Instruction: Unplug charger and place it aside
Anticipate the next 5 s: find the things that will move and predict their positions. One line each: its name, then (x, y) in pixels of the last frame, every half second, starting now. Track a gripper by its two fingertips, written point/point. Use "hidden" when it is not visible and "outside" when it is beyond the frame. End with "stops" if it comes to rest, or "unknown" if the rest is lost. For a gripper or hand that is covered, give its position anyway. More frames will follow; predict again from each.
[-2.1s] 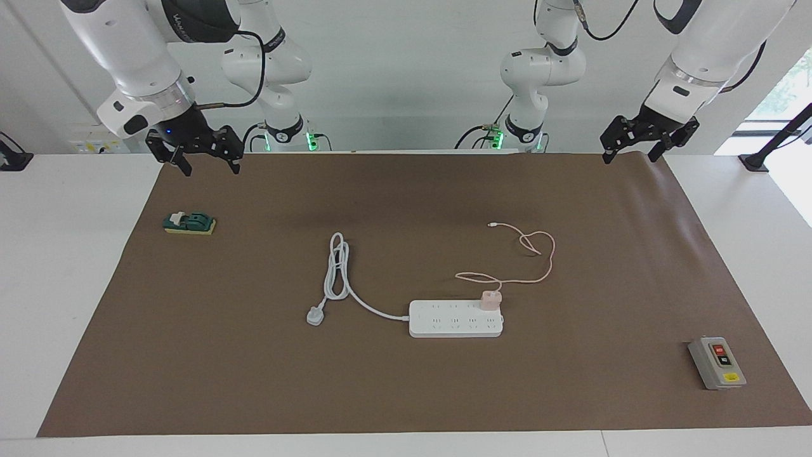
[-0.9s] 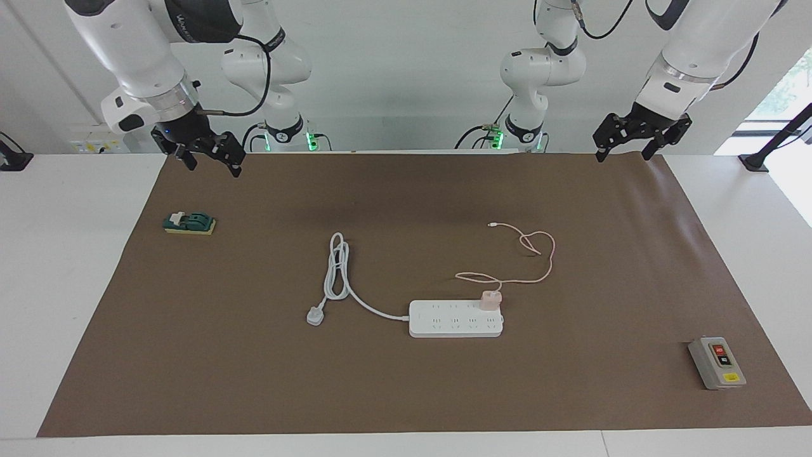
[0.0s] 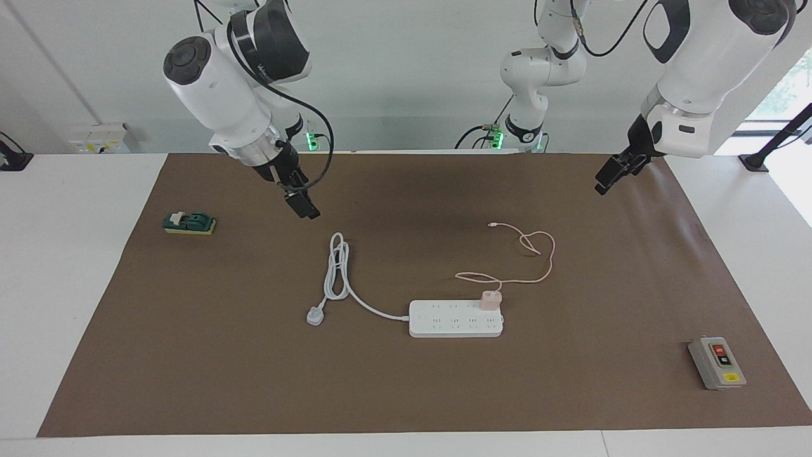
robot's left gripper: (602, 192)/(631, 174) (546, 244)/(559, 215) (516, 291)/(514, 256) (506, 304)/(505, 270) (501, 315)/(500, 280) (499, 318)/(497, 284) (492, 316)/(492, 287) (490, 309)/(490, 297) stops
robot's right gripper: (305, 185)/(316, 216) (346, 216)/(355, 249) (384, 255)/(392, 289) (395, 275)/(403, 307) (407, 282)/(413, 314) (411, 290)/(417, 321) (411, 295)/(415, 326) (414, 300)/(419, 331) (414, 303)/(419, 334) (406, 308)/(410, 341) (406, 310)/(410, 342)

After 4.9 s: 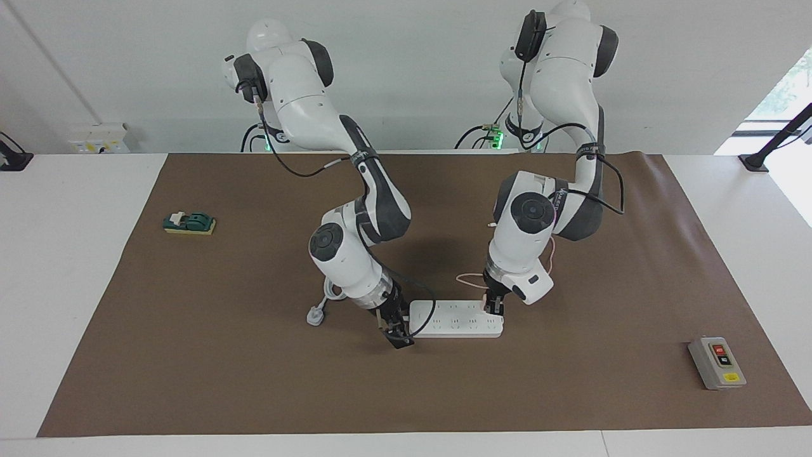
pink charger with cable: (491, 300) (491, 300) (491, 300) (491, 300) (491, 300) (491, 300) (491, 300) (491, 299) (497, 294) (515, 275) (535, 257)
robot's left gripper: (490, 309)/(490, 297) (490, 309)/(490, 297) (490, 309)/(491, 297) (490, 309)/(491, 297) (490, 309)/(491, 297) (490, 309)/(491, 297) (490, 309)/(491, 297) (490, 308)/(491, 296) (491, 306)/(492, 294) (521, 274)/(522, 262) (532, 258)/(538, 248)
robot's right gripper: (406, 310)/(410, 342) (409, 305)/(414, 337) (425, 295)/(431, 327) (423, 298)/(429, 330) (424, 300)/(429, 332) (419, 303)/(423, 335) stops

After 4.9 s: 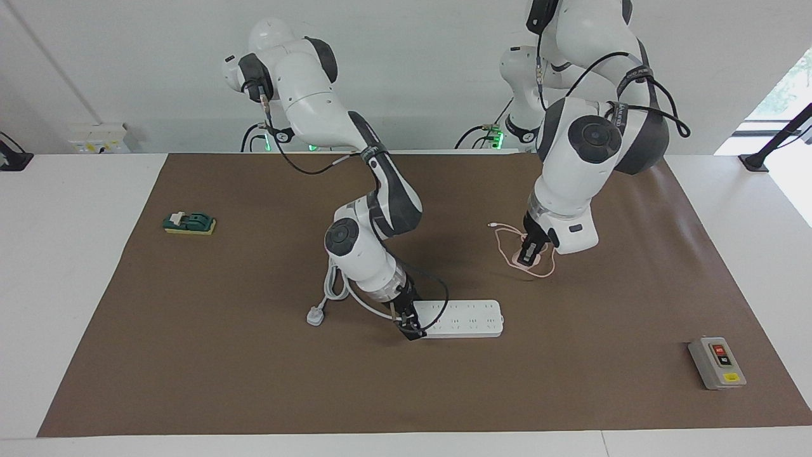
pink charger with cable: (525, 260) (557, 249) (568, 238) (554, 225) (542, 229) (554, 231) (561, 232) stops
robot's left gripper: (525, 262)/(530, 251) (554, 249)/(564, 242) (565, 235)/(576, 231) (547, 222)/(558, 219) (532, 229)/(543, 227) (560, 223)/(579, 221) (598, 205)/(630, 201) (644, 181)/(678, 174) (657, 156)/(693, 148) (624, 165)/(663, 160) (612, 163)/(653, 161)
robot's right gripper: (418, 304)/(422, 334) (416, 301)/(420, 334) (399, 287)/(402, 322) (396, 283)/(397, 318) (361, 270)/(377, 297) (282, 250)/(317, 262) (249, 240)/(292, 244) (234, 215)/(278, 220) (221, 200)/(266, 203) (204, 181)/(250, 183) (190, 176)/(236, 176)

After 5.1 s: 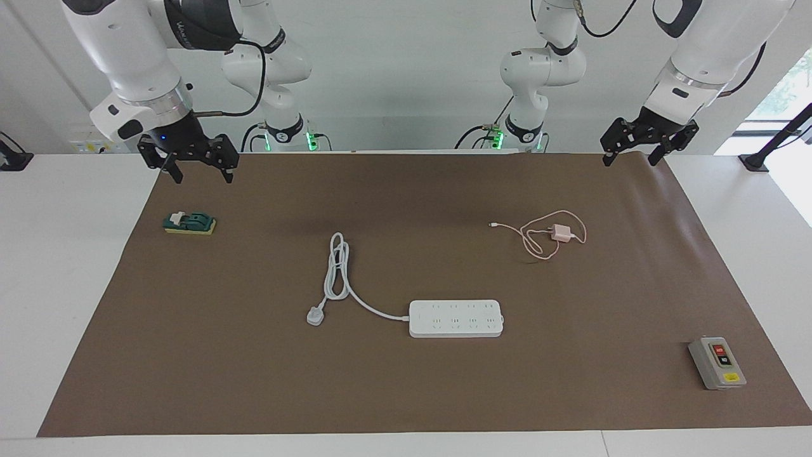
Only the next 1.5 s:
robot's right gripper: (182, 180)/(229, 179) (178, 182)/(224, 181) (166, 183)/(212, 182) (165, 183)/(212, 181)

